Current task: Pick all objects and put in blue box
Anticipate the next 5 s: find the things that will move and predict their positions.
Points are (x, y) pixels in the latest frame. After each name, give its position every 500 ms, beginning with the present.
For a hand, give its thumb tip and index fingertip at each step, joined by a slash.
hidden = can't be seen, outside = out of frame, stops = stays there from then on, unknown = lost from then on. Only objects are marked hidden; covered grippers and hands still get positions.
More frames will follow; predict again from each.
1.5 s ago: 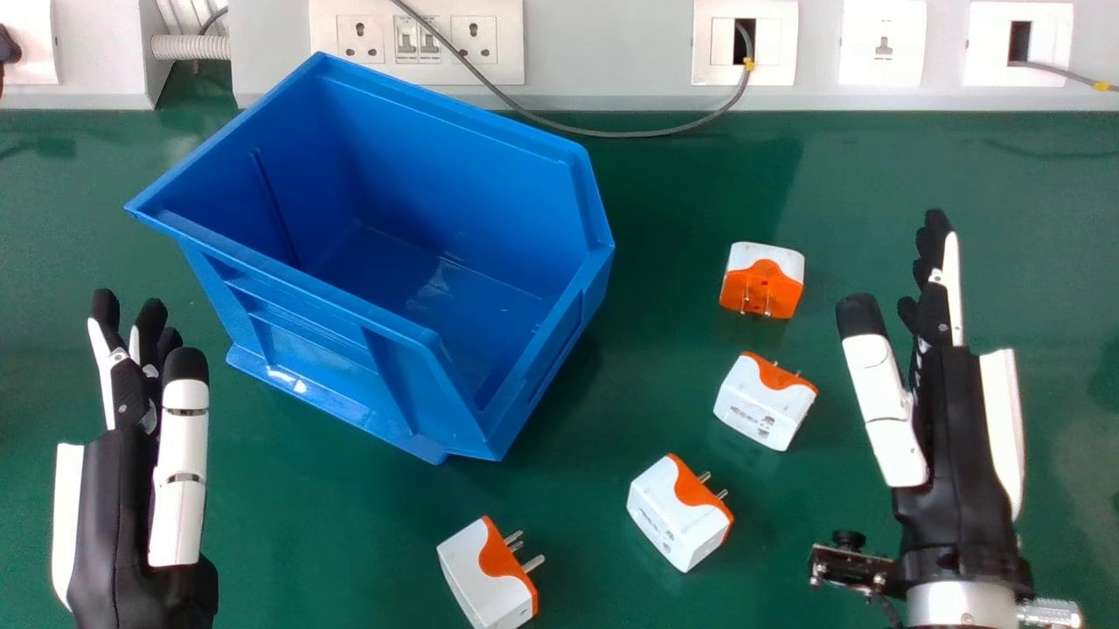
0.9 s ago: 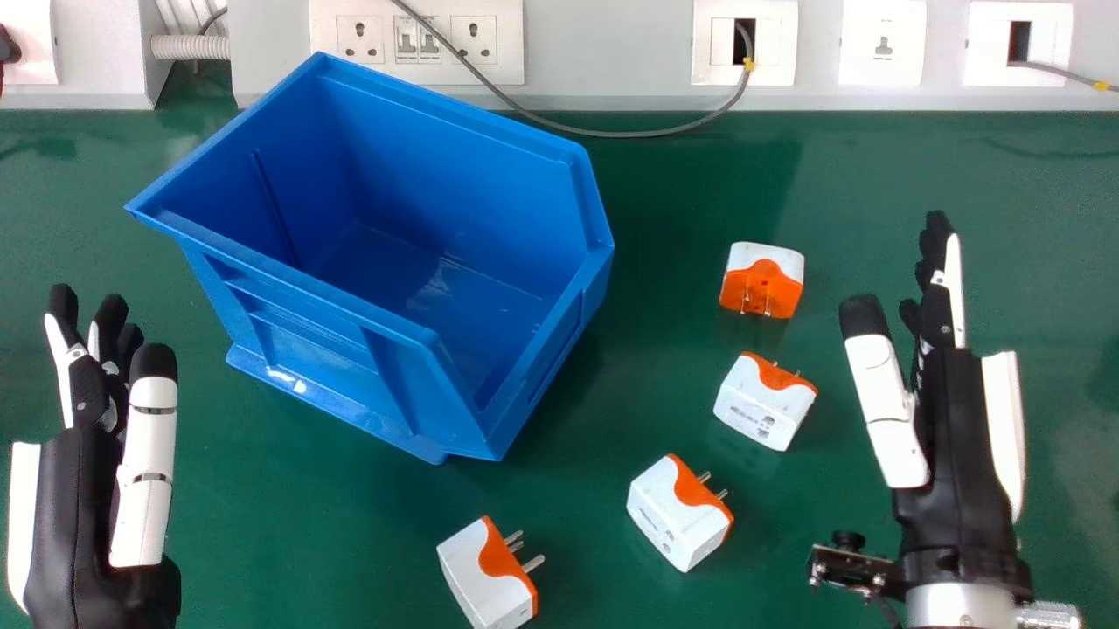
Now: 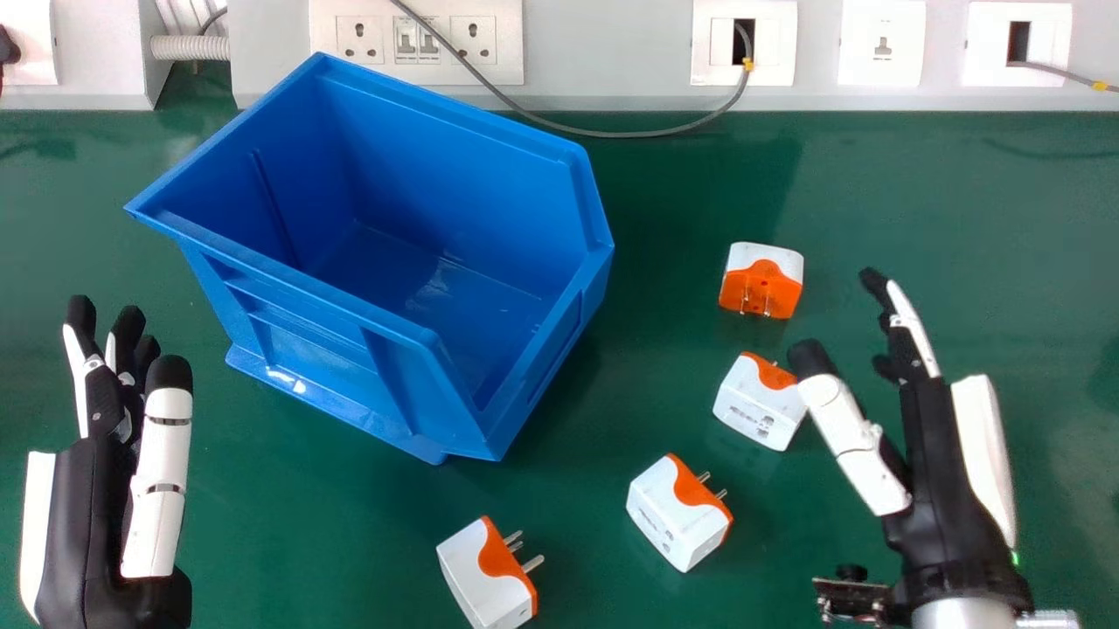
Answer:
white and orange plug adapter: (766, 402) (766, 402) (766, 402) (767, 402) (771, 402) (772, 401) (768, 400) (767, 399) (772, 401) (778, 403) (777, 370)
left robot hand: (170, 365)/(80, 306) (166, 363)/(77, 304) (163, 361)/(74, 303) (160, 362)/(69, 304) (158, 366)/(62, 310) (155, 367)/(55, 311) (148, 362)/(47, 306) (144, 356)/(40, 300) (150, 344)/(41, 289) (155, 332)/(42, 277) (165, 328)/(46, 274)
right robot hand: (804, 351)/(871, 278) (775, 379)/(847, 298) (746, 406)/(824, 318) (729, 424)/(806, 329) (728, 425)/(799, 325) (726, 426)/(792, 322) (724, 424)/(786, 319) (723, 423)/(780, 319) (728, 424)/(771, 332) (732, 424)/(762, 346) (727, 395)/(753, 310)

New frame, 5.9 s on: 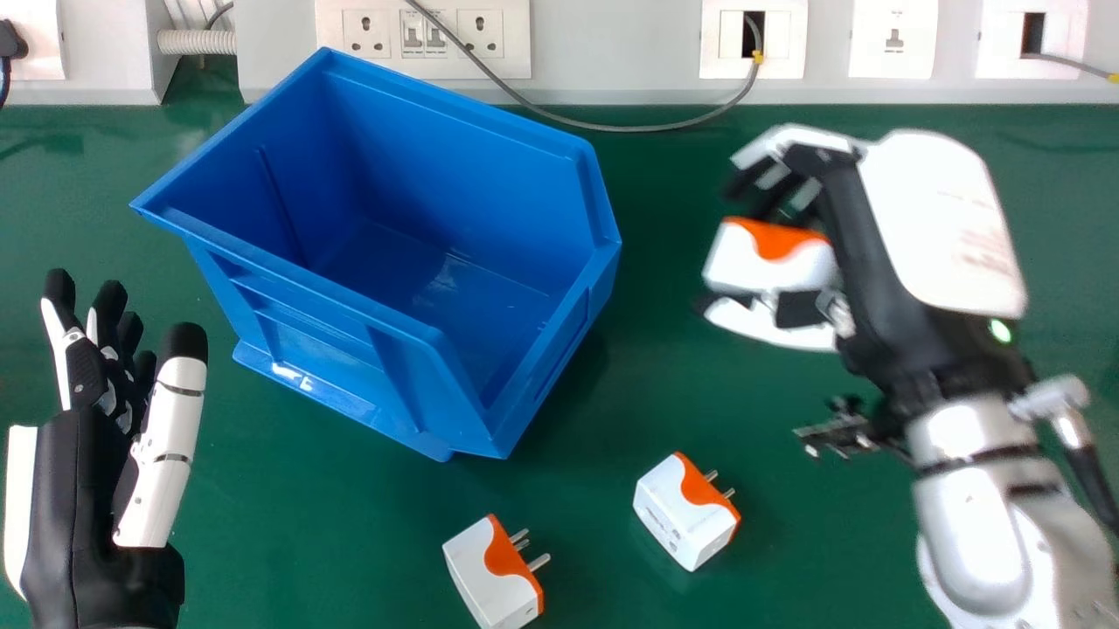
white and orange plug adapter: (769, 267) (603, 206) (388, 227) (412, 275) (421, 294) stops
left robot hand: (187, 332)/(59, 278) (203, 341)/(75, 287) (196, 355)/(66, 304) (190, 353)/(59, 303) (189, 351)/(58, 299) (198, 346)/(65, 294) (204, 346)/(72, 293) (202, 345)/(72, 292) (204, 341)/(70, 289) (200, 339)/(69, 287) (194, 337)/(66, 285)
right robot hand: (706, 306)/(736, 185) (542, 241)/(551, 117) (425, 245)/(421, 143) (415, 256)/(410, 164) (408, 240)/(405, 146) (487, 249)/(490, 121) (566, 379)/(656, 117) (606, 569)/(706, 309) (621, 624)/(700, 411) (632, 608)/(703, 419) (646, 592)/(706, 415)

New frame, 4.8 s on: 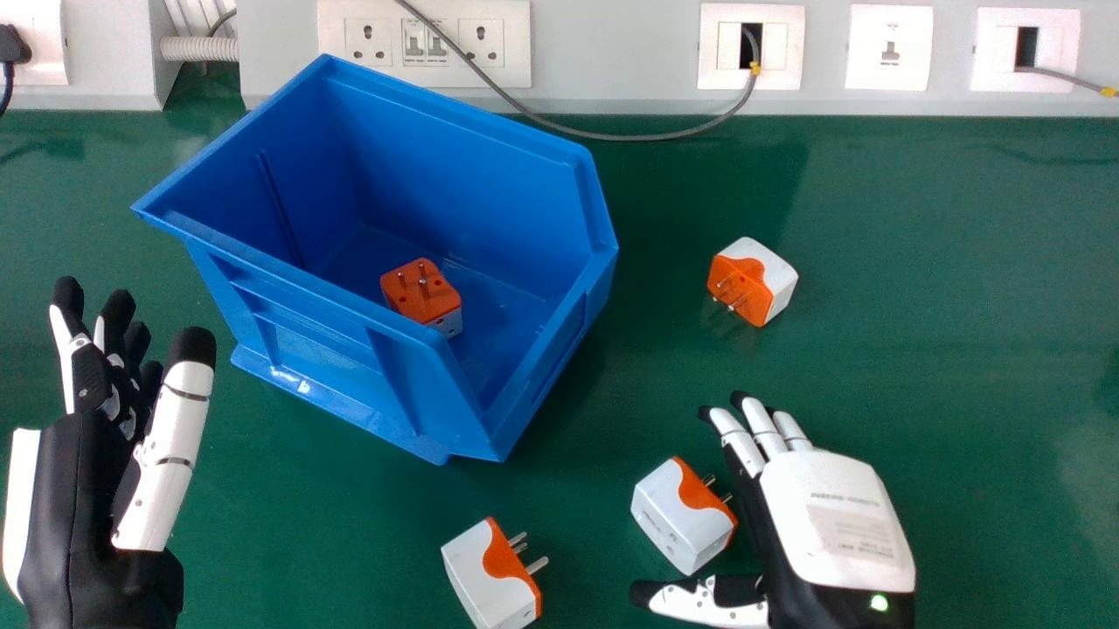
white and orange plug adapter: (685, 512) (685, 512) (679, 513) (685, 523) (689, 526) (707, 513) (728, 503) stops
left robot hand: (196, 337)/(68, 287) (192, 336)/(63, 283) (193, 335)/(63, 281) (186, 334)/(56, 282) (188, 333)/(56, 282) (198, 333)/(58, 279) (204, 337)/(61, 280) (201, 336)/(59, 278) (199, 332)/(56, 275) (198, 328)/(56, 272) (197, 324)/(55, 266)
right robot hand: (640, 592)/(706, 414) (655, 591)/(705, 415) (654, 589)/(688, 428) (649, 582)/(666, 458) (647, 576)/(655, 470) (664, 553)/(671, 447) (664, 528)/(672, 393) (658, 519)/(662, 386) (695, 563)/(677, 415) (717, 588)/(691, 407) (714, 572)/(695, 407)

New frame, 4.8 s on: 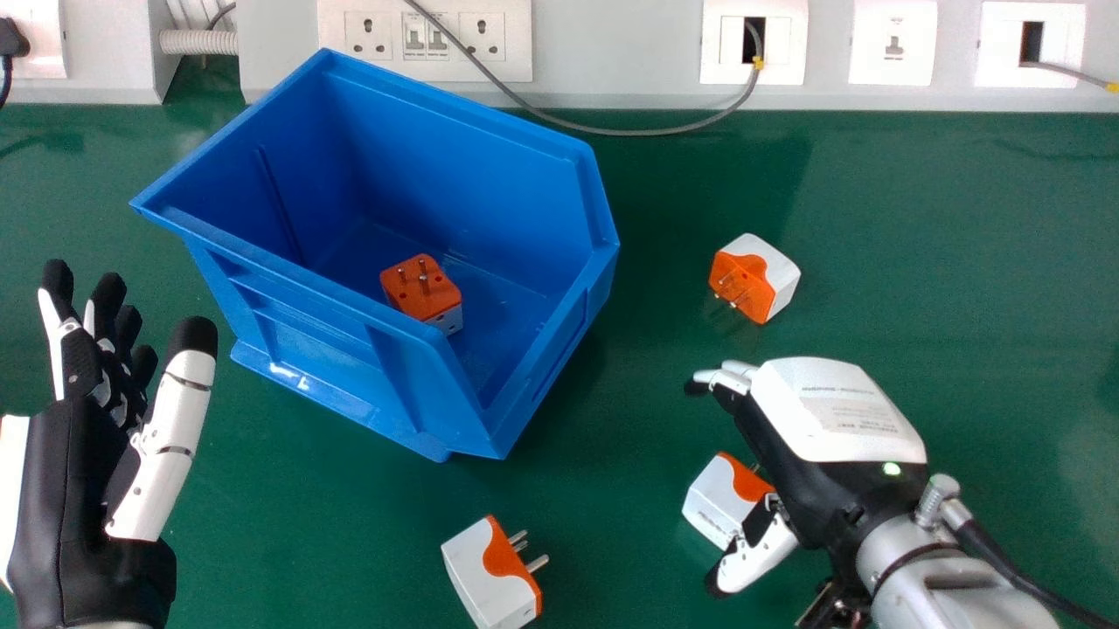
white and orange plug adapter: (733, 505) (735, 505) (738, 498) (746, 506) (751, 500) (752, 496) (754, 501) (764, 500) (739, 483) (714, 467) (694, 454)
left robot hand: (198, 327)/(56, 269) (196, 321)/(53, 262) (197, 314)/(51, 253) (200, 312)/(53, 250) (197, 310)/(51, 250) (199, 311)/(54, 252) stops
right robot hand: (715, 582)/(692, 388) (713, 558)/(700, 437) (712, 539)/(703, 441) (716, 542)/(709, 449) (715, 548)/(700, 422) (712, 533)/(703, 419) (706, 519)/(705, 425) (715, 514)/(717, 419) (687, 464)/(688, 369) (659, 415)/(659, 318) (640, 391)/(637, 283)

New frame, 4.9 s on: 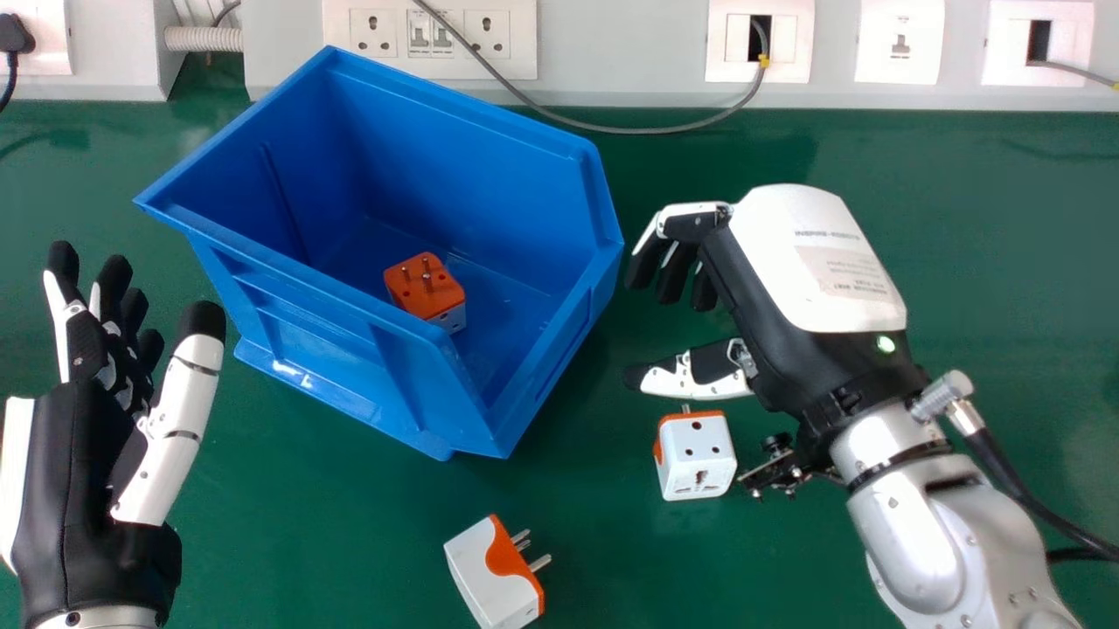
white and orange plug adapter: (694, 454) (693, 454) (693, 454) (694, 455) (698, 458) (702, 461) (712, 442) (652, 321) (495, 204) (440, 246) (424, 261)
right robot hand: (636, 376)/(636, 278) (655, 450)/(641, 305) (674, 525)/(646, 332) (685, 564)/(652, 358) (683, 550)/(662, 384) (681, 536)/(671, 411) (682, 507)/(682, 398) (617, 391)/(619, 271) (470, 285)/(453, 155) (437, 307)/(414, 202) (434, 317)/(399, 219)

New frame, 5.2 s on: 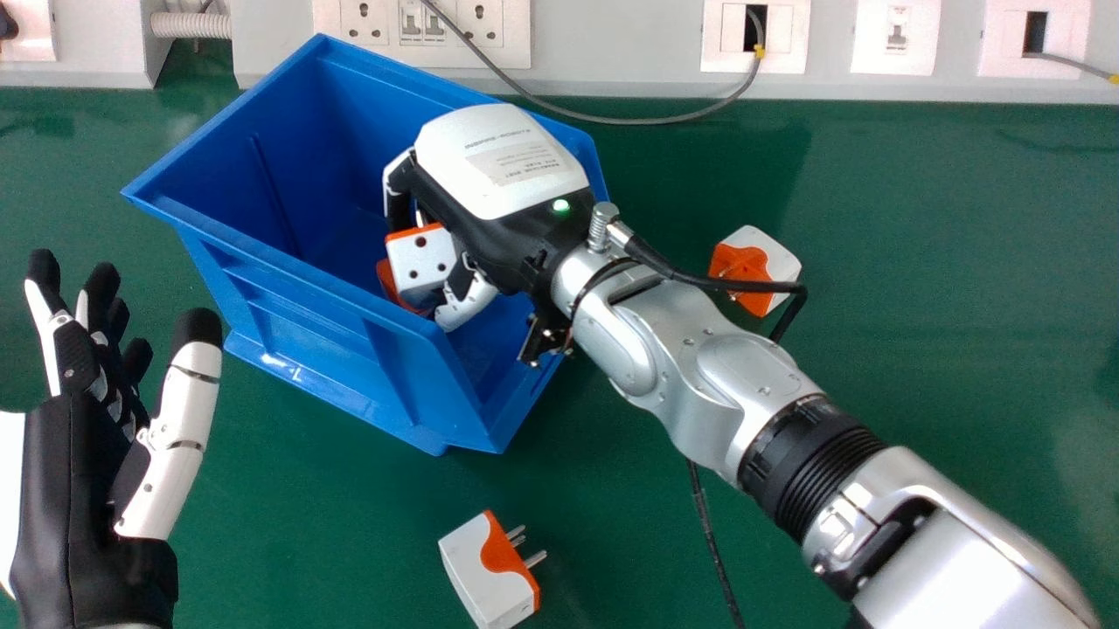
white and orange plug adapter: (421, 294) (385, 277) (372, 280) stops
white and orange plug adapter: (423, 264) (471, 276) (459, 282) stops
white and orange plug adapter: (755, 273) (755, 273) (755, 273) hidden (750, 274) (752, 272) (752, 270) (752, 269) (749, 280) (744, 297) (740, 309)
left robot hand: (201, 318)/(42, 259) (197, 310)/(41, 251) (201, 306)/(45, 246) (210, 318)/(58, 259) (215, 323)/(66, 264) (207, 330)/(58, 272) (195, 337)/(43, 278) (184, 341)/(29, 282) (162, 354)/(11, 314) (137, 363)/(0, 339) (122, 363)/(0, 342)
right robot hand: (437, 320)/(397, 222) (428, 297)/(373, 127) (472, 305)/(422, 100) (612, 355)/(627, 134) (705, 334)/(760, 129) (733, 318)/(796, 153) (733, 317)/(791, 176) (721, 325)/(771, 195) (722, 330)/(759, 222) (724, 340)/(748, 247) (724, 353)/(743, 259)

